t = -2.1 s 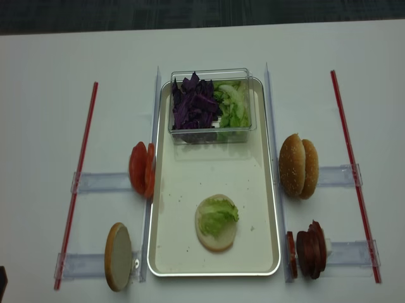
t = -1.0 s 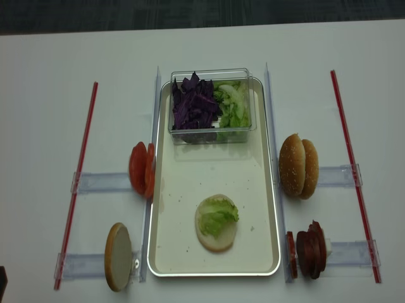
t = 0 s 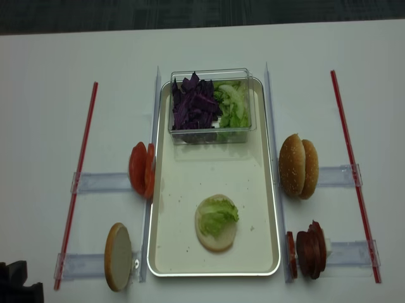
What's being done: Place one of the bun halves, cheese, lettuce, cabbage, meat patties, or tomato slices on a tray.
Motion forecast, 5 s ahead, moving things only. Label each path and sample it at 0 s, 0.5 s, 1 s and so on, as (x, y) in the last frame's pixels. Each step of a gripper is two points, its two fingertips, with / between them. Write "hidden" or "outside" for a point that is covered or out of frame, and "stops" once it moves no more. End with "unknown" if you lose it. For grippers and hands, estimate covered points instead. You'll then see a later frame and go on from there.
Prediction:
black robot gripper: outside outside outside (36, 181)/(54, 179) (46, 166)/(62, 164) (58, 153)/(74, 151) (82, 153)/(98, 152) (105, 153)/(121, 153) (121, 149)/(137, 150) (131, 154)/(147, 155) (140, 158)/(156, 160)

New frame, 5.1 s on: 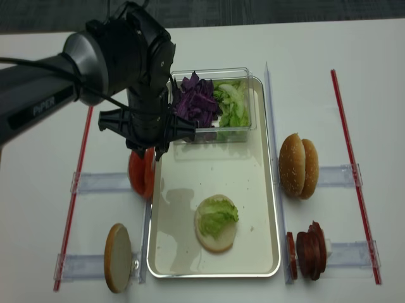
overlapping red tomato slices: (149, 171) (149, 171) (149, 171) (149, 171) (149, 171) (149, 171) (147, 171) (148, 165) (155, 160) (165, 162) (175, 163)
black robot gripper: (142, 159)/(158, 160) (143, 168)/(158, 169) (141, 171)/(156, 173) (140, 170)/(155, 172) (140, 170)/(154, 172) (143, 171)/(152, 172) (146, 171)/(150, 172) (146, 163)/(151, 164) (153, 156)/(158, 158) (163, 157)/(168, 158) (174, 158)/(178, 159)

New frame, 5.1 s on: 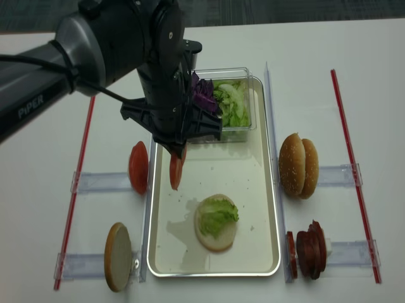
overlapping red tomato slices: (178, 163) (200, 175) (221, 188) (234, 209) (229, 209) (228, 206) (223, 208) (221, 209) (220, 209) (219, 211) (218, 215)
black robot gripper: (177, 158)/(181, 159) (199, 172)/(204, 173) (221, 187)/(226, 189) (234, 207)/(239, 208) (228, 209)/(233, 209) (227, 206)/(232, 206) (223, 209)/(227, 209) (220, 210)/(225, 210) (219, 210)/(223, 210) (217, 211)/(221, 212) (214, 213)/(220, 216)

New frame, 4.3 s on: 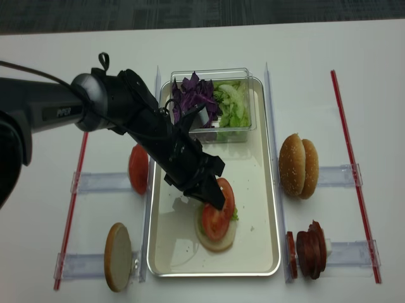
overlapping red tomato slices: (219, 209) (218, 213) (217, 215) stops
black robot gripper: (218, 210)/(221, 210) (215, 212)/(221, 214) (213, 212)/(220, 215) (211, 210)/(220, 213) (208, 209)/(219, 212) (202, 213)/(211, 214) (195, 203)/(205, 205) (189, 179)/(200, 182) (161, 151)/(173, 154) (130, 127)/(143, 129) (89, 121)/(103, 122)

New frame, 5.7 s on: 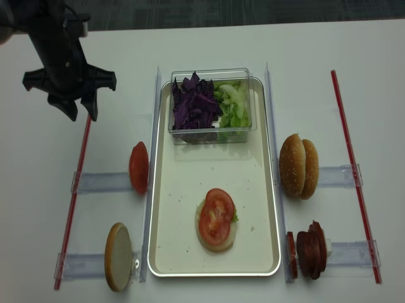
black robot gripper: (74, 121)/(96, 121) (66, 133)/(91, 133) (47, 157)/(75, 157) (18, 234)/(45, 232) outside outside outside outside outside outside outside

